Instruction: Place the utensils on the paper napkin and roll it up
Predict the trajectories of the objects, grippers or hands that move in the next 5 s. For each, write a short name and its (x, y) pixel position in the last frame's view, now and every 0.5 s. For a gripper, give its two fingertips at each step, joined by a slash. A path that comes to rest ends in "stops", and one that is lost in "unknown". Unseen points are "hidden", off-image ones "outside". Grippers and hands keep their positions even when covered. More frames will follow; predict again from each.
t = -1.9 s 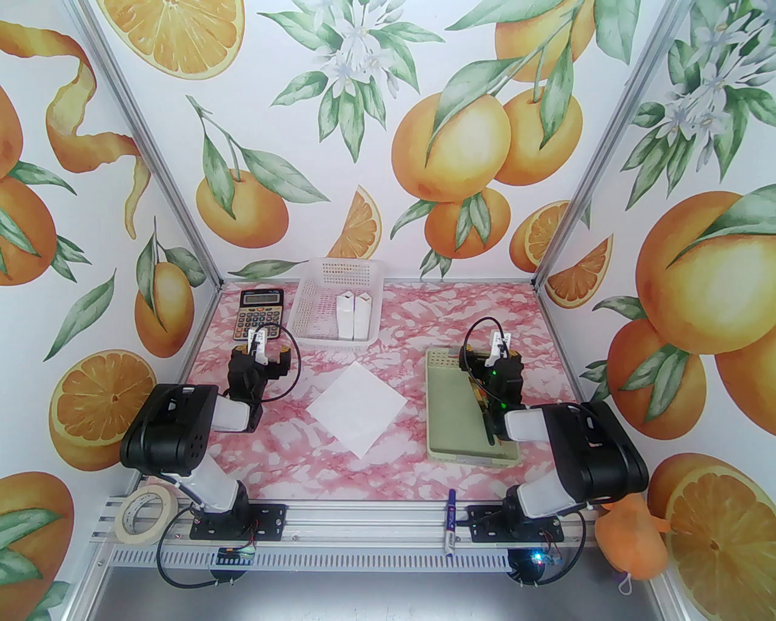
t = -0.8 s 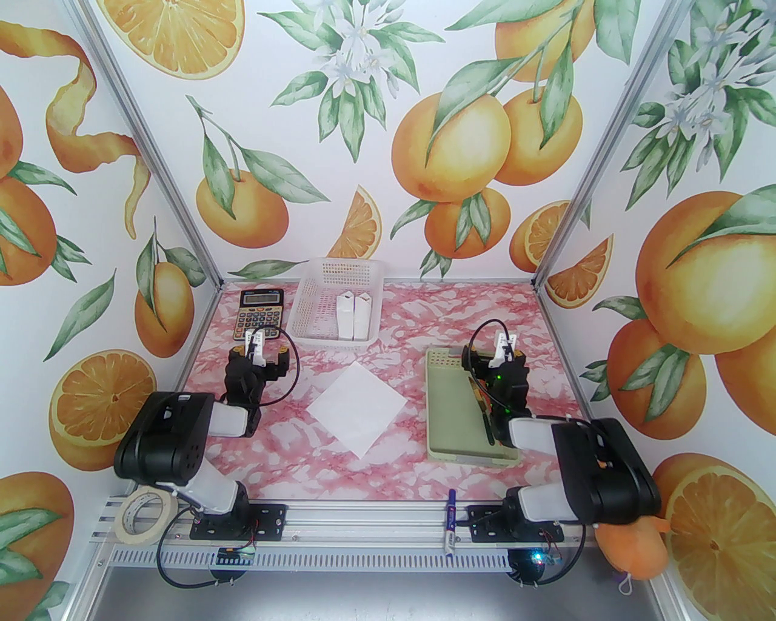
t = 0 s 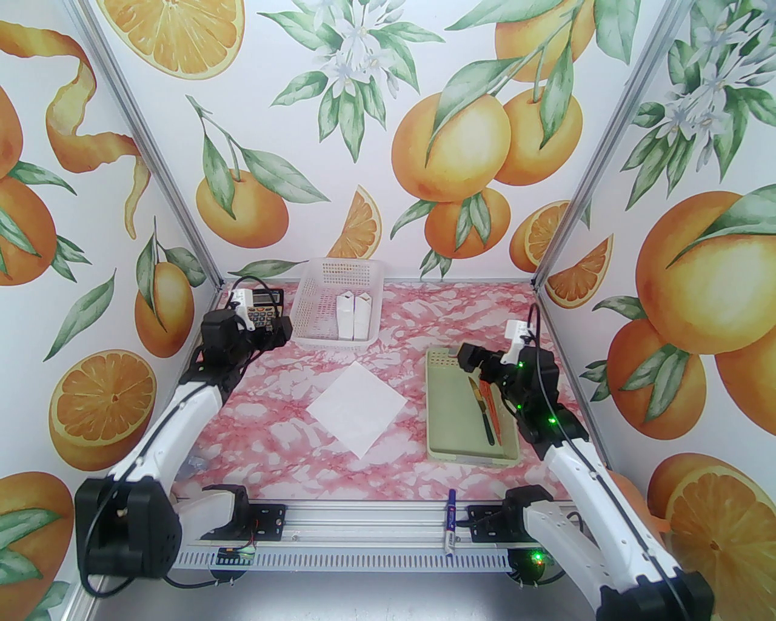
gold knife with dark handle: (483, 410) (483, 410) (483, 410) (483, 410) (483, 410) (483, 410) (482, 394) (481, 379) (480, 371) stops
orange plastic fork: (490, 409) (490, 409) (490, 409) (490, 409) (490, 409) (490, 409) (489, 394) (489, 379) (488, 369) stops
orange plastic spoon: (491, 403) (491, 403) (491, 403) (491, 403) (491, 403) (491, 403) (491, 387) (490, 370) (489, 361) stops
green plastic basket: (470, 405) (470, 405) (470, 405) (470, 405) (470, 405) (470, 405) (469, 388) (468, 372) (469, 363) stops
white basket with rolled napkins: (338, 302) (338, 302) (333, 303) (314, 311) (295, 319) stops
left gripper: (239, 318)/(286, 320) (263, 318)/(299, 323) (283, 323)/(290, 325) (263, 329)/(271, 332) (244, 335)/(252, 338) (230, 315)/(264, 320) (251, 340)/(290, 346) (271, 365)/(315, 373) (298, 395)/(344, 406) (323, 420)/(368, 433) (338, 422)/(380, 439)
right gripper: (466, 349)/(514, 358) (443, 374)/(489, 380) (433, 380)/(475, 387) (423, 388)/(463, 392) (413, 397)/(450, 397) (453, 370)/(492, 370) (453, 353)/(491, 353) (452, 336)/(489, 336) (457, 326)/(494, 326) (465, 333)/(506, 336) (472, 352)/(514, 358)

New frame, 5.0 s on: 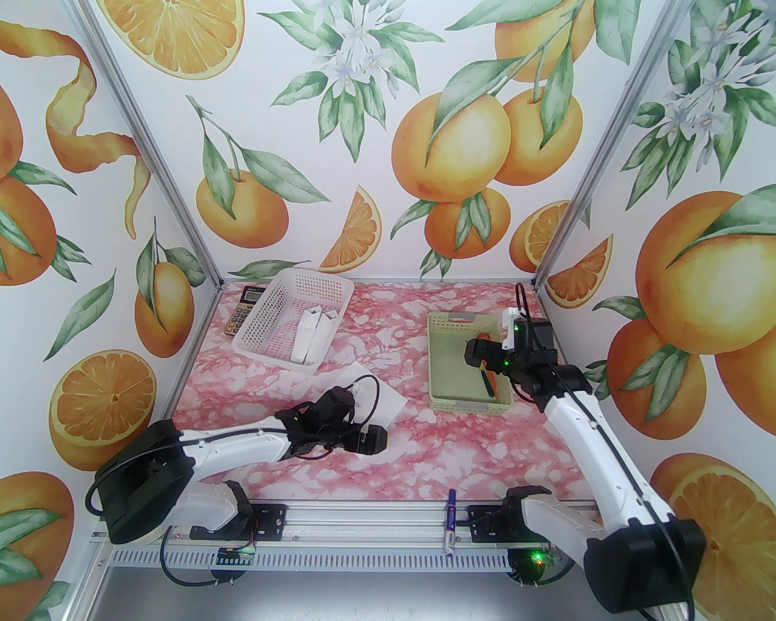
white paper napkin: (356, 409) (367, 409) (378, 411) stops
gold knife with dark handle: (480, 369) (480, 369) (480, 369) (480, 369) (480, 369) (480, 369) (470, 369) (461, 369) stops
left gripper: (338, 422)/(380, 439) (350, 421)/(392, 440) (360, 422)/(399, 443) (361, 415)/(401, 435) (347, 388)/(389, 405) (338, 380)/(380, 395) (338, 381)/(378, 398) (338, 381)/(378, 398) (335, 378)/(376, 394) (333, 377)/(375, 393) (327, 373)/(369, 389)
right gripper: (472, 352)/(514, 358) (473, 361)/(514, 366) (473, 368)/(508, 370) (472, 366)/(500, 368) (468, 370)/(493, 369) (468, 374)/(492, 372) (464, 374)/(483, 372) (454, 375)/(471, 375) (455, 378)/(467, 378) stops

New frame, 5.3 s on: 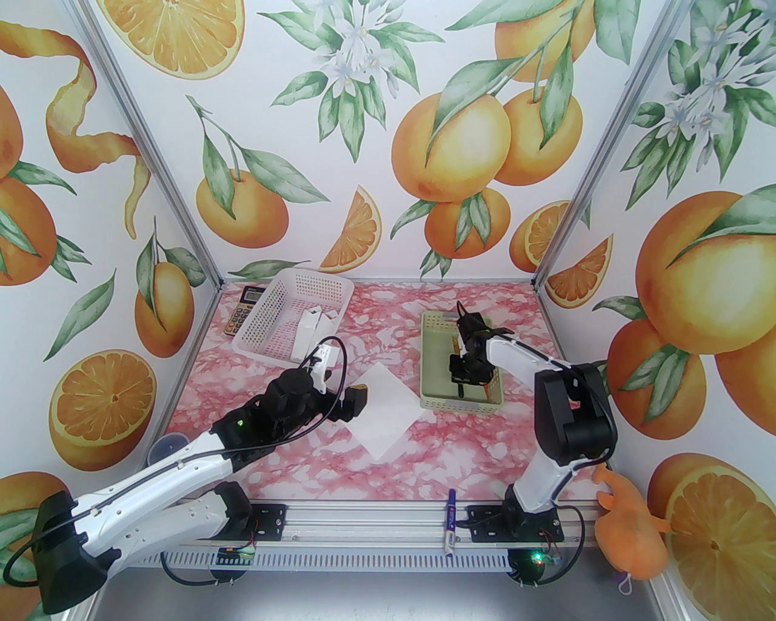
gold knife with dark handle: (458, 366) (453, 354) (435, 350) (402, 366) (386, 384) (373, 400) stops
left gripper: (323, 370)/(366, 387) (310, 367)/(356, 385) (294, 365)/(346, 391) (278, 368)/(329, 399) (271, 370)/(322, 404) stops
right gripper: (456, 377)/(463, 377) (451, 368)/(458, 368) (433, 369)/(440, 369) (399, 386)/(407, 386) (383, 401)/(390, 401) (370, 414)/(377, 414) (370, 418)/(377, 418) (369, 420)/(379, 420) (367, 418)/(382, 418) (380, 409)/(398, 409) (397, 399)/(415, 399)

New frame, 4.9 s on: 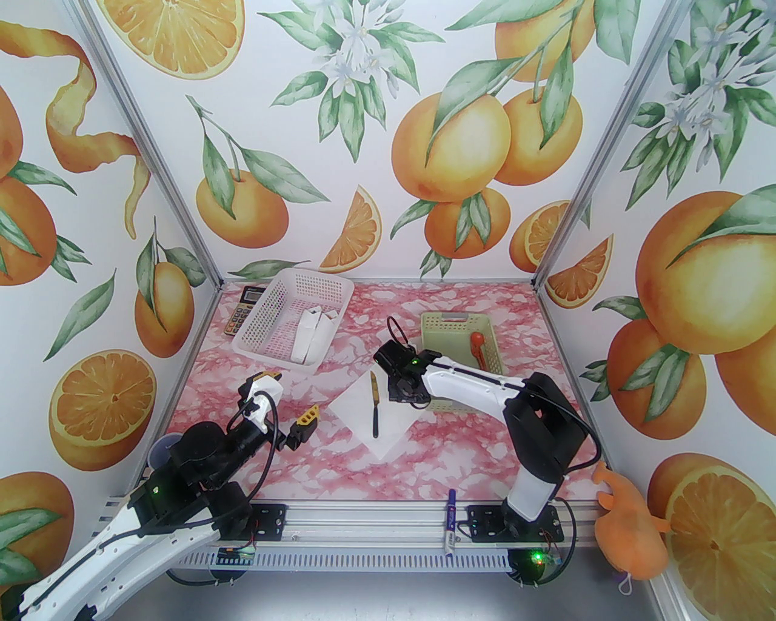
left gripper: (269, 372)/(319, 408) (273, 372)/(322, 407) (280, 370)/(326, 406) (296, 365)/(335, 406) (317, 362)/(348, 409) (333, 363)/(356, 415) (340, 367)/(360, 420) stops
right gripper: (395, 399)/(413, 399) (401, 398)/(420, 398) (412, 376)/(432, 376) (441, 360)/(460, 360) (460, 356)/(479, 355) (466, 357)/(485, 355) (468, 360)/(487, 357) (469, 362)/(487, 358) (469, 362)/(485, 359) (469, 362)/(481, 360) (469, 361)/(477, 361)

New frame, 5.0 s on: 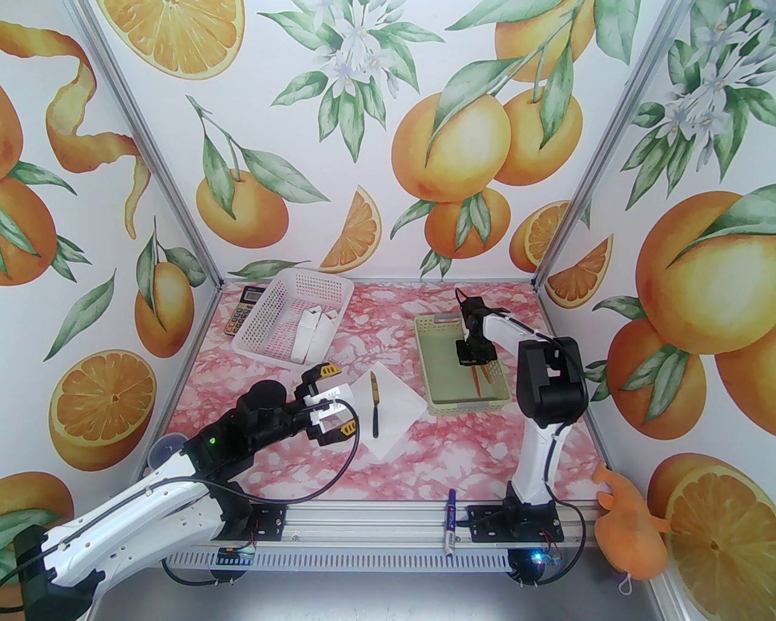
orange plastic fork: (474, 368) (472, 360) (470, 352) (458, 349) (429, 359) (402, 371) (386, 384) (384, 395) (383, 399) (382, 402) (381, 405)
right gripper: (469, 361)/(477, 361) (468, 354)/(475, 354) (466, 347)/(474, 347) (455, 344)/(462, 344) (426, 355)/(434, 355) (401, 366)/(408, 366) (384, 379)/(391, 379) (380, 389)/(388, 389) (379, 392)/(387, 392) (378, 396)/(385, 396) (377, 399)/(384, 399)

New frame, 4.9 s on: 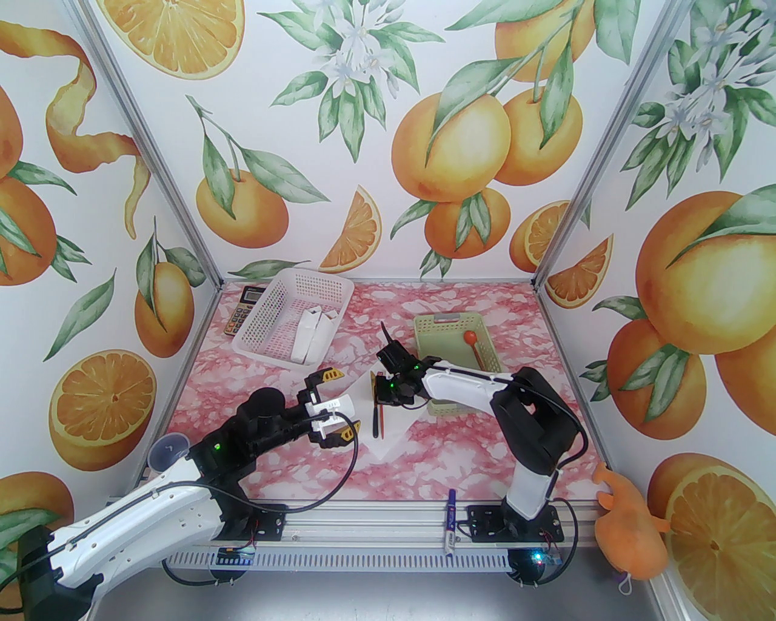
right gripper: (377, 399)/(384, 399) (377, 401)/(384, 401) (376, 400)/(384, 400) (375, 398)/(384, 398) (375, 397)/(385, 397) (375, 396)/(385, 396) (376, 392)/(388, 392) (387, 372)/(399, 374) (417, 357)/(430, 358) (446, 351)/(459, 352) (464, 351)/(478, 352)

